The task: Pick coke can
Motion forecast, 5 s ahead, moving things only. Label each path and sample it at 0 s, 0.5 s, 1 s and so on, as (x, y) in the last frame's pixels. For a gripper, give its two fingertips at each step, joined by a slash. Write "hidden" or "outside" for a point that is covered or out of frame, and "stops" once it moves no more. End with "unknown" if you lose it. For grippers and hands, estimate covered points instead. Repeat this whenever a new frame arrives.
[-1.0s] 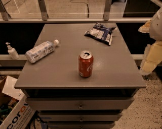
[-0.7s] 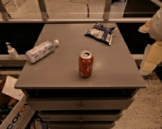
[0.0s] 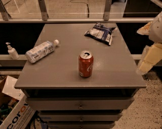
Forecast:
red coke can: (86, 64) (86, 64) (86, 64) (86, 64) (86, 64) (86, 64) (86, 64) (85, 65) (84, 66) (86, 64) (91, 55)
robot gripper: (138, 32)/(139, 73) (130, 38)/(131, 76) (121, 42)/(122, 79) (111, 44)/(113, 81) (100, 47)/(103, 83) (97, 47)/(97, 82) (91, 49)/(90, 81) (86, 52)/(84, 80) (83, 58)/(78, 75) (85, 57)/(80, 71) (89, 49)/(84, 62)

